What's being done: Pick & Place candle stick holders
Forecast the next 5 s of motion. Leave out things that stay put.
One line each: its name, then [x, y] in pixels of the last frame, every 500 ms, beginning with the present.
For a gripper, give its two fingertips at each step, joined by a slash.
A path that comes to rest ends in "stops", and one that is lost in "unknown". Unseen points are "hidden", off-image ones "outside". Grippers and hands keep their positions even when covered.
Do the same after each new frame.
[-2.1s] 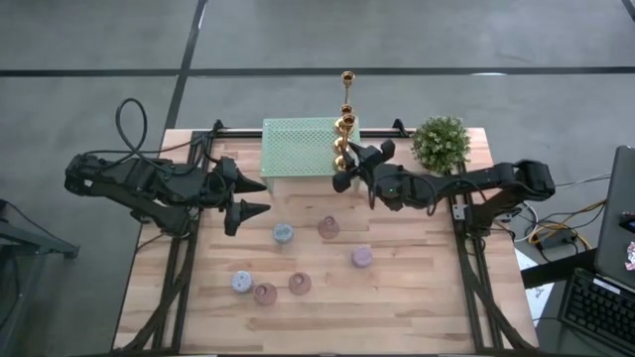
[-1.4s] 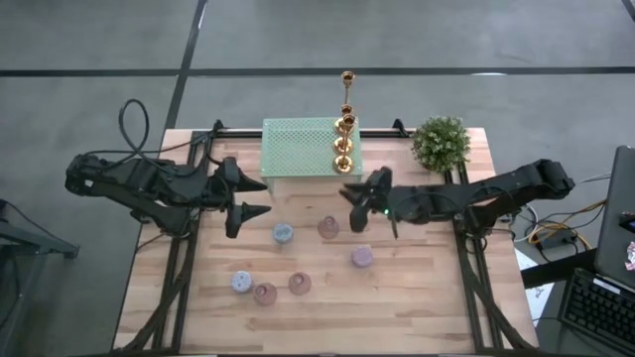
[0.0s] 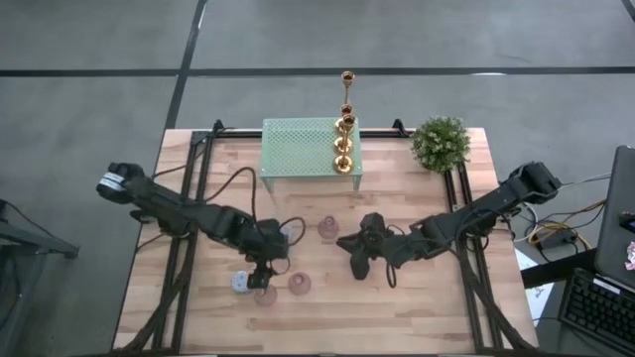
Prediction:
pink glass candle holder: [300, 284] [300, 284] [300, 284] [298, 283] [297, 283] [297, 274] [296, 253] [301, 197] [308, 142] [317, 132] [316, 126]
robot's left gripper: [281, 257]/[278, 276] [292, 266]/[290, 284] [295, 265]/[296, 283] [295, 270]/[296, 282] [296, 271]/[296, 280] [297, 270]/[297, 272] [296, 252]/[297, 253] [304, 192]/[305, 192] [299, 131]/[300, 132] [310, 120]/[311, 120] [308, 112]/[310, 112]

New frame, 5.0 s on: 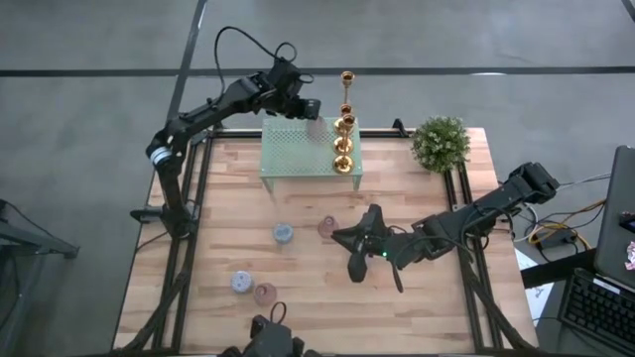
robot's left gripper: [308, 112]/[310, 112] [309, 112]/[310, 112] [309, 110]/[311, 111] [307, 111]/[312, 112] [295, 124]/[300, 126] [297, 135]/[300, 138] [284, 145]/[287, 149] [274, 161]/[276, 166] [274, 168]/[275, 172] stops
robot's right gripper: [332, 236]/[333, 234] [332, 236]/[333, 234] [333, 234]/[334, 232] [333, 234]/[334, 232] [334, 230]/[335, 228] [333, 229]/[335, 227] [328, 225]/[333, 223] stops

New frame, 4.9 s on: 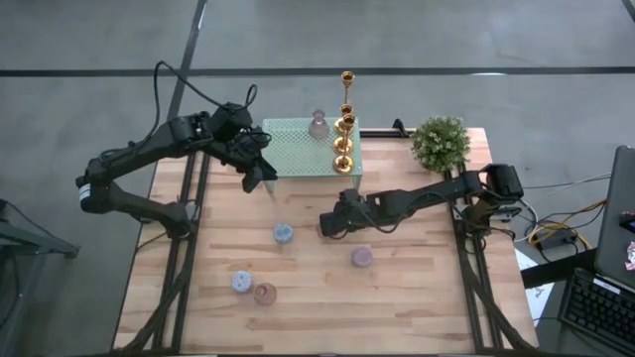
pink glass candle holder: [327, 227] [330, 227] [328, 226] [309, 220] [289, 213] [288, 208] [287, 203] [286, 201] [285, 201] [284, 200] [285, 187]
robot's left gripper: [276, 171]/[277, 176] [276, 171]/[277, 176] [277, 170]/[278, 175] [282, 182]/[281, 188] [289, 188]/[285, 201] [293, 191]/[289, 205] [296, 195]/[293, 205] [298, 193]/[295, 204] [298, 194]/[296, 203] [297, 193]/[295, 202] [295, 181]/[294, 190]
robot's right gripper: [329, 223]/[334, 222] [333, 224]/[337, 223] [332, 223]/[333, 223] [309, 217]/[309, 217] [302, 207]/[302, 206] [297, 197]/[297, 197] [298, 197]/[298, 197] [297, 194]/[297, 194] [295, 194]/[296, 193] [294, 193]/[297, 192] [296, 187]/[303, 183]

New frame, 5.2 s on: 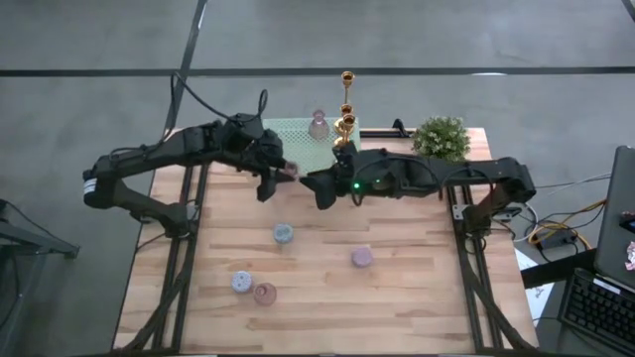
pink glass candle holder: [286, 178] [304, 159] [312, 153] [321, 147] stops
robot's left gripper: [294, 168]/[295, 176] [309, 146]/[311, 154] [313, 139]/[317, 145] [323, 134]/[327, 140] [321, 129]/[325, 135] [321, 131]/[325, 136] [317, 131]/[325, 140] [292, 151]/[298, 164] [266, 208]/[264, 222] [258, 242]/[253, 259] [262, 285]/[258, 302]
robot's right gripper: [301, 181]/[307, 177] [305, 182]/[311, 176] [328, 168]/[331, 161] [331, 174]/[334, 167] [331, 175]/[334, 169] [331, 174]/[334, 169] [331, 174]/[334, 169] [332, 171]/[334, 167] [332, 171]/[334, 167] [332, 178]/[334, 173] [335, 184]/[337, 180]

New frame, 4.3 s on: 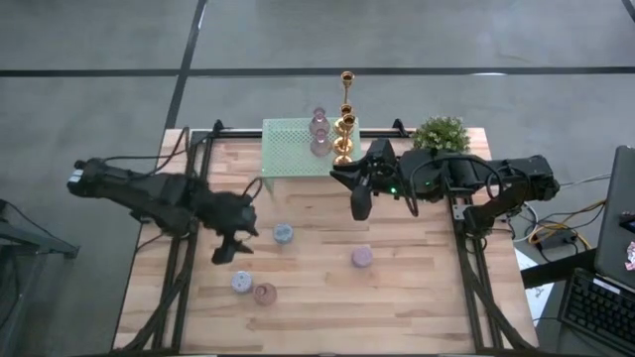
pink glass candle holder: [265, 294] [265, 294] [265, 294] hidden hidden hidden [289, 186] [310, 171] [317, 165] stops
robot's left gripper: [259, 235]/[254, 251] [261, 270]/[256, 288] [261, 293]/[258, 307] [261, 294]/[259, 304] [262, 286]/[261, 288] [265, 262]/[265, 264] [291, 196]/[290, 198] [309, 162]/[309, 163] [316, 156]/[316, 158] stops
robot's right gripper: [331, 173]/[333, 169] [333, 181]/[335, 177] [334, 186]/[335, 183] [327, 194]/[329, 191] [326, 194]/[327, 192] [324, 196]/[325, 193] [327, 193]/[328, 190] [346, 178]/[347, 174] stops

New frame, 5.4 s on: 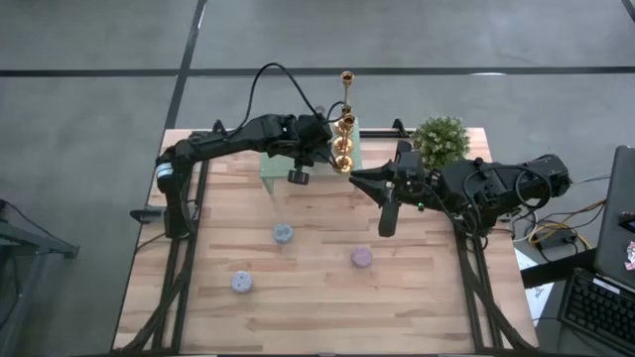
robot's left gripper: [315, 152]/[315, 154] [315, 152]/[315, 154] [316, 151]/[315, 156] [315, 147]/[315, 152] [305, 146]/[306, 151] [303, 156]/[304, 160] [311, 152]/[312, 155] [306, 157]/[307, 161] [288, 181]/[289, 189] [281, 210]/[283, 231] [280, 219]/[281, 239]

